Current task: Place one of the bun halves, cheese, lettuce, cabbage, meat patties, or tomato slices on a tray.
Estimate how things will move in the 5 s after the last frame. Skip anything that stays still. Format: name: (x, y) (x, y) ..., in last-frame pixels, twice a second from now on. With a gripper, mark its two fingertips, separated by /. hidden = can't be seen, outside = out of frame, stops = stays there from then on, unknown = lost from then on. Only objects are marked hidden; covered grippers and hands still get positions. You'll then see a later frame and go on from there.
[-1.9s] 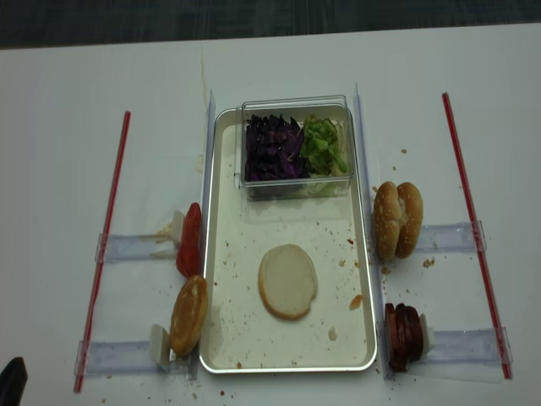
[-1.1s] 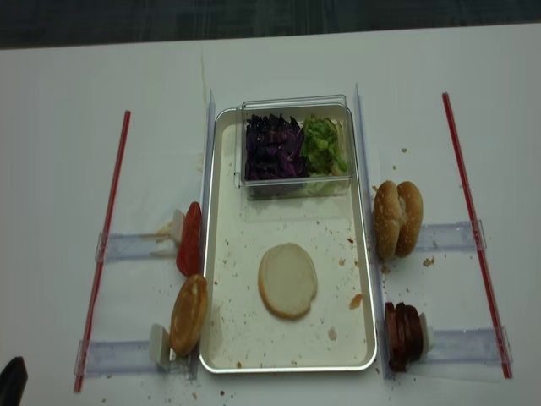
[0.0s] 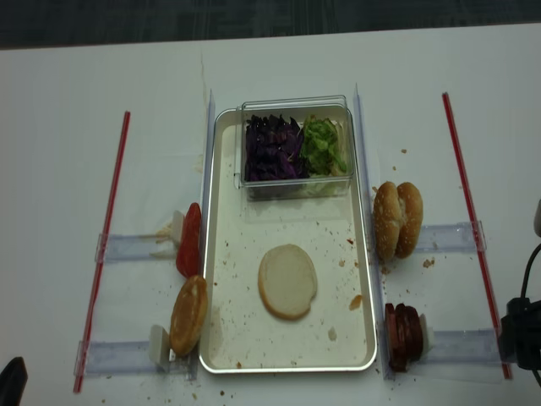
green lettuce leaf: (322, 145) (322, 145) (322, 145) (322, 145) (322, 145) (322, 145) (322, 145) (322, 146) (323, 148) (323, 148) (320, 114)
right gripper: (504, 360)/(539, 359) (500, 355)/(539, 352) (482, 242)/(539, 236) (452, 197)/(508, 191) (422, 152)/(475, 146) (374, 138)/(425, 127) (314, 143)/(362, 126) (306, 155)/(342, 141) (318, 159)/(333, 153) (323, 159)/(329, 156) (318, 111)/(324, 108)

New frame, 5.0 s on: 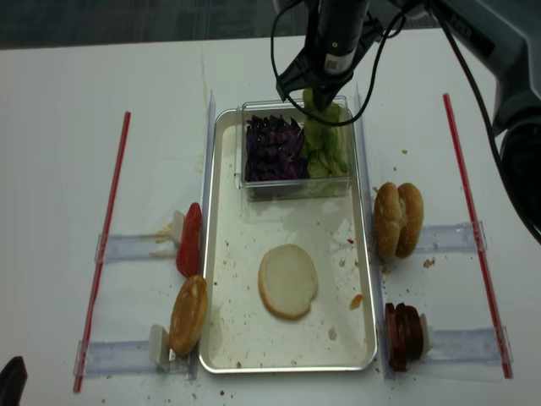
green lettuce leaf: (320, 114) (318, 128) (339, 161) (338, 202) (310, 239) (287, 271) (288, 282) (290, 287) (295, 284) stops
right gripper: (318, 111)/(324, 108) (316, 125)/(321, 122) (339, 158)/(346, 155) (338, 198)/(345, 194) (307, 233)/(314, 229) (283, 264)/(289, 260) (284, 279)/(291, 275) (280, 297)/(299, 278) (269, 311)/(315, 263) (268, 299)/(316, 250) (271, 276)/(322, 224)

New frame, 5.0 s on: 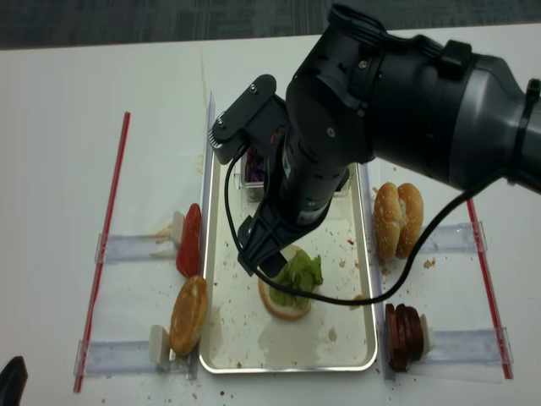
right gripper: (271, 274)/(322, 222) (369, 149)/(429, 122) (455, 118)/(518, 110) (456, 130)/(521, 123) (472, 235)/(538, 230) (494, 342)/(539, 339) (521, 343)/(539, 342) (539, 343)/(539, 341) outside outside outside

